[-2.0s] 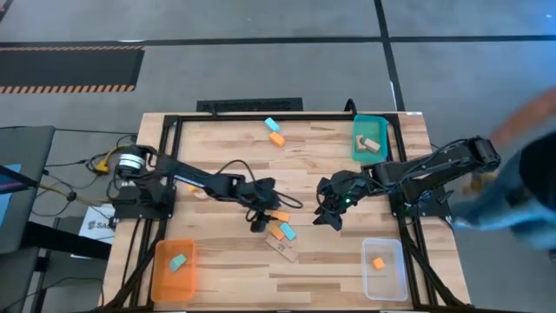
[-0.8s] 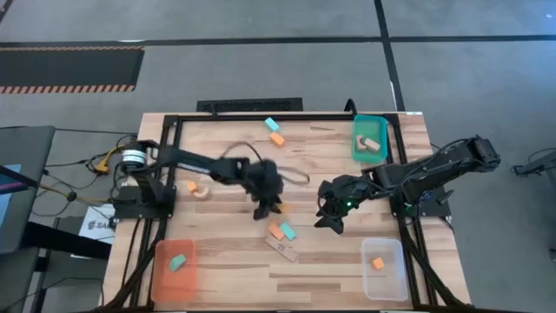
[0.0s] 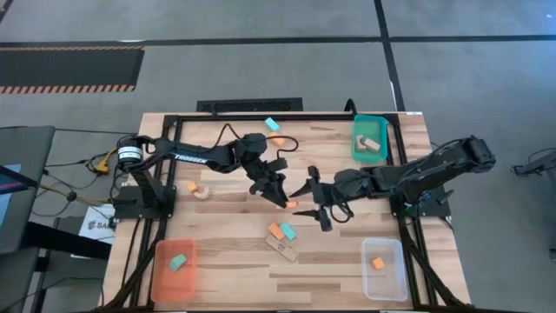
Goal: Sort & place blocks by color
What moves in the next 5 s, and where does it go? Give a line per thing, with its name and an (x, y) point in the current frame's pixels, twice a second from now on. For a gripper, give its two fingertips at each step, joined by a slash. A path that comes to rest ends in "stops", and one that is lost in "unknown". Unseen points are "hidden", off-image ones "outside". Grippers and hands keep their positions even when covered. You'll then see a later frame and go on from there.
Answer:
long orange block: (287, 204) (315, 220) (337, 232) hidden hidden hidden (389, 263) stops
robot's left gripper: (288, 204)/(286, 205) (292, 199)/(288, 201) (275, 181)/(274, 184) (255, 173)/(257, 184) (254, 181)/(257, 192) (251, 185)/(254, 197) (255, 211)/(257, 223) (285, 240)/(280, 254) (295, 249)/(288, 261) (289, 251)/(286, 256) (262, 239)/(262, 245)
robot's right gripper: (293, 215)/(290, 197) (289, 201)/(288, 198) (359, 249)/(359, 247) (392, 263)/(393, 260) (394, 264)/(395, 260) (400, 278)/(400, 265) (358, 243)/(358, 230) (356, 245)/(354, 231) (363, 255)/(361, 242) (370, 261)/(368, 247) (363, 249)/(361, 234)

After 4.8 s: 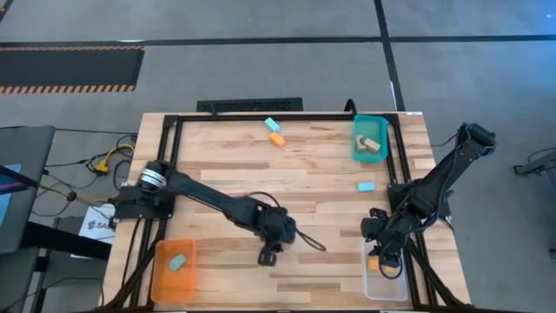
flat wooden plank: hidden hidden hidden (254, 160) (270, 162) (281, 158) (284, 162) (301, 158) (340, 146) (370, 136) (369, 133)
robot's left gripper: (283, 244)/(282, 249) (236, 231)/(238, 237) (238, 175)/(241, 181) (263, 154)/(262, 155) (281, 160)/(280, 159) (292, 153)/(291, 152) (296, 159)/(294, 158) (299, 157)/(297, 155) (280, 126)/(280, 124) (250, 121)/(254, 123) (251, 121)/(254, 122)
robot's right gripper: (369, 256)/(367, 242) (347, 229)/(348, 216) (330, 202)/(335, 190) (305, 163)/(307, 149) (296, 155)/(294, 141) (297, 157)/(293, 142) (298, 159)/(294, 148) (300, 158)/(300, 156) (337, 140)/(338, 137) (379, 127)/(382, 126) (375, 123)/(377, 122)

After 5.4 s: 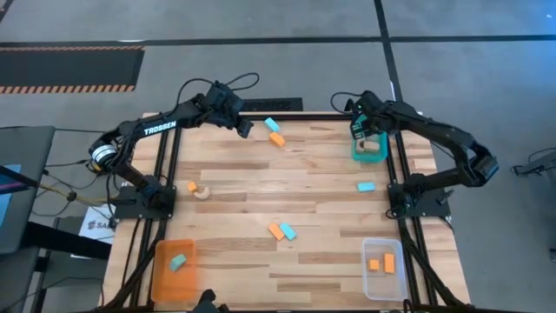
robot's left gripper: (250, 123)/(253, 125) (251, 125)/(254, 127) (255, 143)/(257, 146) (232, 158)/(238, 164) (208, 185)/(213, 193) (189, 182)/(199, 186) (187, 191)/(197, 191) (193, 190)/(203, 188) (194, 186)/(203, 184) (208, 177)/(213, 177) (266, 133)/(266, 131)
robot's right gripper: (368, 128)/(377, 126) (359, 124)/(372, 121) (337, 131)/(347, 124) (330, 144)/(339, 136) (327, 142)/(335, 133) (325, 140)/(333, 131) (326, 140)/(333, 131) (326, 140)/(333, 131) (326, 140)/(333, 131) (326, 140)/(333, 131) (306, 143)/(308, 130)

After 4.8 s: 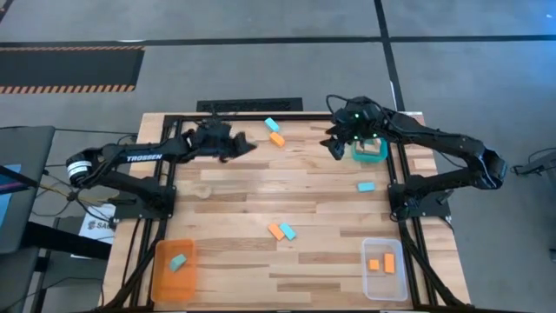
small orange cube: hidden (282, 138) (285, 138) (289, 138) hidden hidden (375, 256) stops
robot's left gripper: (252, 149)/(254, 147) (275, 133)/(274, 131) (292, 138)/(291, 135) (292, 140)/(290, 135) (275, 133)/(279, 131) (276, 127)/(281, 129) (279, 122)/(283, 125) (276, 131)/(281, 134) (261, 149)/(268, 155) (271, 133)/(279, 139) (286, 135)/(281, 145)
robot's right gripper: (319, 143)/(325, 133) (292, 142)/(292, 127) (281, 148)/(280, 133) (283, 145)/(282, 138) (337, 193)/(338, 190) (382, 264)/(384, 260) (383, 268)/(393, 260) (369, 259)/(378, 250) (337, 204)/(344, 196) (335, 190)/(341, 182) (336, 192)/(342, 184)

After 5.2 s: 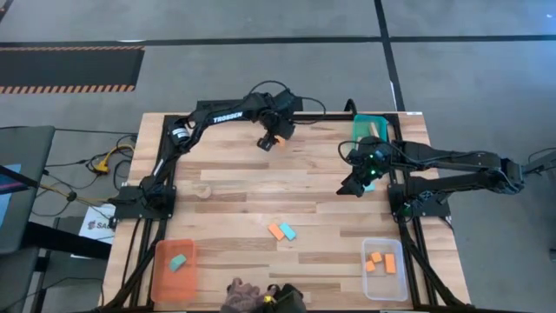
orange rectangular block: (279, 139) (276, 140) (282, 143) (288, 146) (295, 165) (299, 172) (301, 168) (308, 171) (340, 202) (376, 246) (379, 264)
robot's left gripper: (285, 132)/(279, 142) (279, 134)/(272, 142) (276, 139)/(273, 144) (284, 151)/(282, 153) (296, 173)/(293, 173) (299, 176)/(297, 176) (303, 172)/(300, 171) (304, 172)/(300, 171) (290, 141)/(291, 144) (278, 134)/(279, 139) (277, 135)/(278, 139)
robot's right gripper: (336, 193)/(342, 185) (337, 196)/(342, 190) (337, 196)/(342, 190) (328, 186)/(327, 172) (313, 162)/(311, 142) (308, 178)/(301, 159) (306, 177)/(300, 158) (304, 172)/(302, 165) (338, 199)/(336, 195) (388, 255)/(390, 251) (389, 268)/(393, 263)

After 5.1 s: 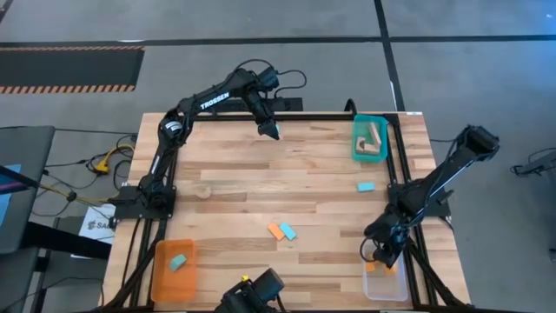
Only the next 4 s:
light blue block: (366, 186) hidden hidden hidden hidden (366, 186) (356, 182) (343, 177) (331, 171)
robot's left gripper: (277, 135)/(278, 139) (277, 135)/(278, 139) (278, 138)/(279, 142) (271, 141)/(272, 145) (269, 138)/(271, 143) (266, 135)/(267, 140) (266, 135)/(267, 139) (266, 135)/(268, 139) (249, 125)/(251, 130)
robot's right gripper: (389, 269)/(394, 263) (387, 270)/(393, 263) (357, 239)/(359, 233) (344, 200)/(344, 188) (343, 194)/(346, 181) (368, 191)/(367, 177) (367, 192)/(365, 179) (364, 188)/(363, 183) (327, 179)/(326, 173)

